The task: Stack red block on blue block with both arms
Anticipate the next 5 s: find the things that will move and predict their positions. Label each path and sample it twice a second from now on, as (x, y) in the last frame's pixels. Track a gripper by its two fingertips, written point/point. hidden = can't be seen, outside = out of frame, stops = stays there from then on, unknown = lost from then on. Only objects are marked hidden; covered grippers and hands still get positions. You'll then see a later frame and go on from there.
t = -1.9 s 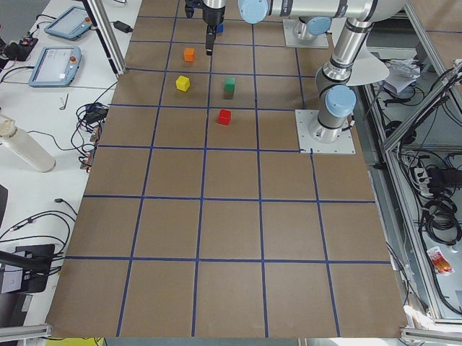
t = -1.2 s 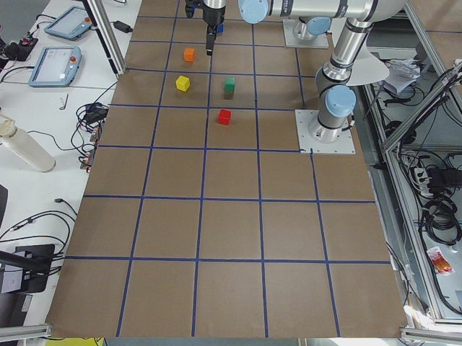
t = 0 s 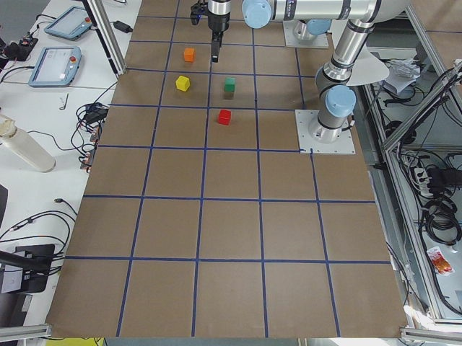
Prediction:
red block: (224, 117) (224, 117) (224, 117) (224, 117) (224, 117) (223, 113) (217, 99) (211, 86) (206, 72) (205, 61) (207, 65)
robot's left gripper: (215, 63)/(218, 49) (213, 71)/(220, 57) (217, 98)/(226, 85) (220, 113)/(229, 101) (222, 119)/(229, 106) (222, 123)/(228, 112) (221, 123)/(224, 115) (212, 105)/(214, 97) (206, 76)/(206, 68) (205, 65)/(206, 58) (207, 69)/(208, 63)

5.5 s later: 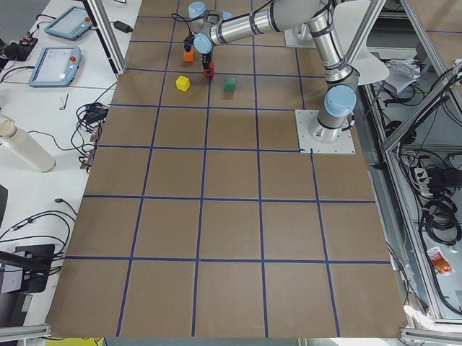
robot's left gripper: (209, 74)/(209, 68) (209, 72)/(210, 63) (203, 58)/(205, 46) (201, 51)/(202, 38) (217, 48)/(218, 34) (219, 59)/(220, 45) (223, 59)/(224, 45) (224, 56)/(224, 42) (220, 57)/(221, 43) stops
robot's right gripper: outside outside outside outside outside (214, 1)/outside (209, 19)/(209, 9) (203, 37)/(203, 27) (200, 52)/(200, 42) (201, 61)/(203, 51) (208, 69)/(209, 58)

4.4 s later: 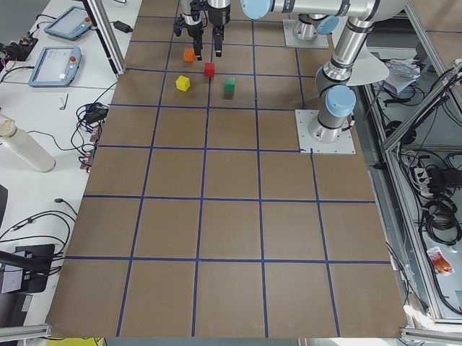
red block: (209, 69) (209, 69) (209, 69) (209, 62) (209, 49) (209, 35) (209, 28) hidden hidden hidden hidden
robot's right gripper: (201, 60)/(202, 50) (207, 68)/(208, 57) (214, 73)/(214, 62) (214, 73)/(214, 65) (211, 69)/(211, 62) (208, 44)/(209, 38) (218, 23)/(218, 18) (225, 12)/(222, 7) (224, 12)/(221, 7) (223, 16)/(220, 11) (222, 17)/(220, 12)

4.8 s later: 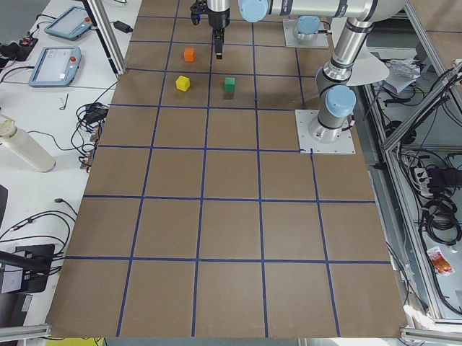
robot's left gripper: (220, 60)/(221, 45) (220, 60)/(220, 45) (219, 59)/(220, 45) (220, 55)/(221, 40) (226, 51)/(226, 37) (230, 54)/(230, 40) (232, 61)/(233, 47) (237, 57)/(238, 42) stops
robot's right gripper: (222, 17)/(220, 12) (223, 17)/(220, 12) (222, 14)/(217, 5) (213, 0)/outside outside outside outside outside outside stops

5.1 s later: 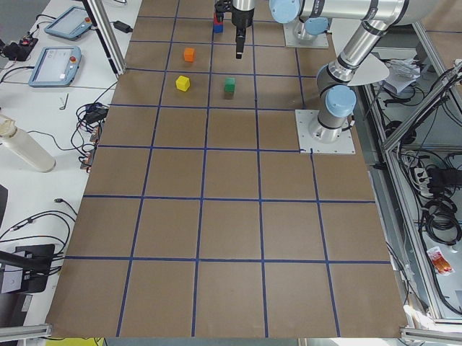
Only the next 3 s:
robot's left gripper: (238, 59)/(239, 45) (239, 57)/(239, 43) (241, 55)/(242, 41) (245, 61)/(245, 47) (244, 62)/(244, 48) (238, 59)/(238, 45) (226, 62)/(227, 48)

